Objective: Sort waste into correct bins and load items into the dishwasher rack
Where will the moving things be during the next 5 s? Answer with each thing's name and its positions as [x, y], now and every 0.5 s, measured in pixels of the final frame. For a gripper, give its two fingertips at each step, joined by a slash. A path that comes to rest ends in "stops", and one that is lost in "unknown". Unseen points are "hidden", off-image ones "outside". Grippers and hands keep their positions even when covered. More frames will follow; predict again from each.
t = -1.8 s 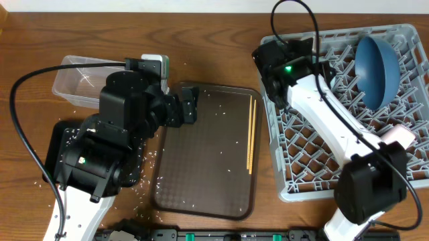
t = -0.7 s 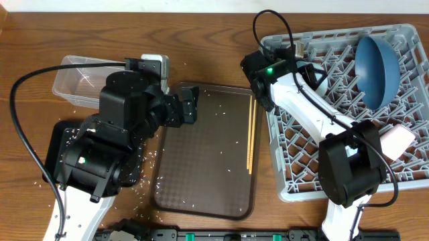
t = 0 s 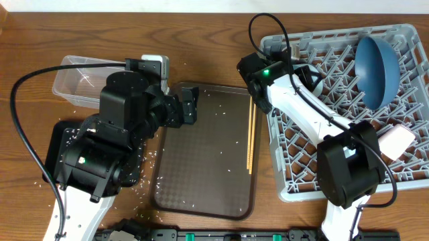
small light blue bowl: [308, 81] [310, 82] hidden [320, 78] [314, 79] [307, 80] [308, 77] stops
robot's left gripper: [160, 85]/[198, 89] [160, 87]/[198, 91] [158, 87]/[197, 92] [158, 88]/[196, 93] [158, 88]/[196, 94] [158, 90]/[196, 95] [158, 90]/[196, 95] [158, 90]/[196, 95] [108, 97]/[151, 97] [86, 111]/[129, 104] [87, 110]/[130, 103]
robot's right gripper: [321, 77]/[321, 77] [325, 79]/[325, 79] [320, 84]/[320, 84] [333, 81]/[333, 81] [331, 79]/[331, 79] [315, 85]/[325, 81] [304, 90]/[314, 84] [292, 86]/[305, 83] [297, 59]/[320, 64] [319, 88]/[333, 95] [321, 92]/[328, 97]

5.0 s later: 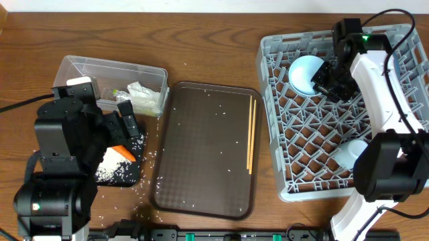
small light blue bowl: [309, 76] [311, 78] [312, 81] [313, 84] [313, 88] [313, 92] [312, 92] [312, 92] [312, 93] [304, 90] [301, 79]
robot's right gripper: [321, 92]/[328, 97] [324, 90]/[329, 93] [333, 86]/[333, 86] [323, 69]/[323, 69] [322, 75]/[337, 84] [311, 102]/[317, 107] [316, 88]/[324, 93] [324, 106]/[333, 113] [324, 110]/[324, 110] [337, 85]/[337, 85] [321, 70]/[321, 70]

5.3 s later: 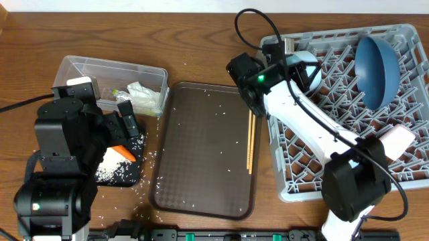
small light blue bowl: [303, 72] [312, 76] [305, 80] [298, 85] [291, 92] stops
wooden chopstick: [249, 132] [249, 132] [249, 132] [249, 132] [249, 132] [249, 132] [249, 132] [248, 132] [248, 132] [244, 132] [236, 133]
wooden chopstick: [253, 137] [253, 137] [253, 137] [253, 137] [253, 137] [253, 137] [253, 137] [251, 137] [251, 137] [247, 137] [240, 137]
robot's right gripper: [319, 65]/[319, 65] [327, 68]/[327, 68] [317, 74]/[317, 74] [299, 92]/[309, 83] [276, 91]/[288, 79] [233, 111]/[246, 108] [242, 132]/[252, 132] [248, 133]/[253, 134] [247, 127]/[254, 127] [248, 130]/[254, 130] [234, 133]/[242, 132]

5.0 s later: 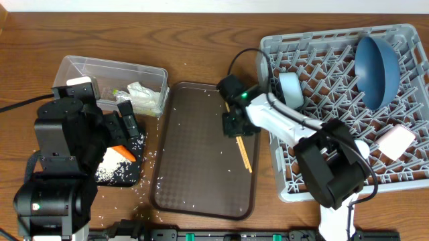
robot's right gripper: [235, 132]/[242, 131] [234, 130]/[240, 129] [236, 131]/[239, 130] [237, 133]/[240, 132] [236, 132]/[240, 130] [237, 135]/[240, 134] [236, 137]/[238, 136] [234, 138]/[239, 135] [231, 141]/[232, 140] [234, 138]/[236, 137] [235, 136]/[238, 135]

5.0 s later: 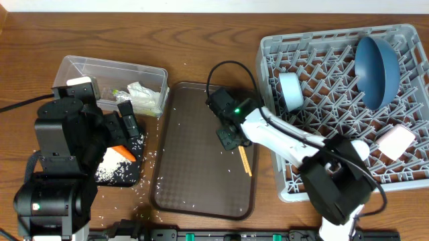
wooden chopstick: [237, 137] [234, 136] [249, 120] [277, 109] [292, 121] hidden hidden [289, 118] hidden [286, 110] hidden
wooden chopstick: [241, 140] [252, 138] [244, 136] [234, 135] [234, 135] [234, 135] [234, 135] [239, 129] [265, 98] [282, 114] [285, 118]
robot's right gripper: [236, 137]/[239, 136] [237, 139]/[237, 139] [250, 102]/[250, 102] [281, 112]/[281, 112] [276, 116]/[282, 115] [246, 117]/[254, 115] [237, 130]/[248, 128] [237, 136]/[237, 136] [269, 102]/[269, 102] [280, 111]/[285, 110] [292, 120]/[292, 120]

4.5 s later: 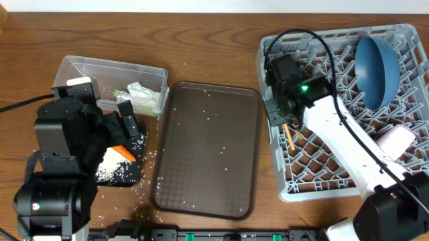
wooden chopstick: [282, 114] [285, 118] [289, 121] hidden hidden [284, 139] stops
robot's right gripper: [280, 111]/[285, 110] [292, 120]/[292, 120] [296, 133]/[303, 132] [283, 132]/[298, 130] [265, 117]/[303, 104] [296, 139]/[340, 122] [303, 148]/[343, 138] [296, 147]/[333, 138] [292, 143]/[327, 134] stops

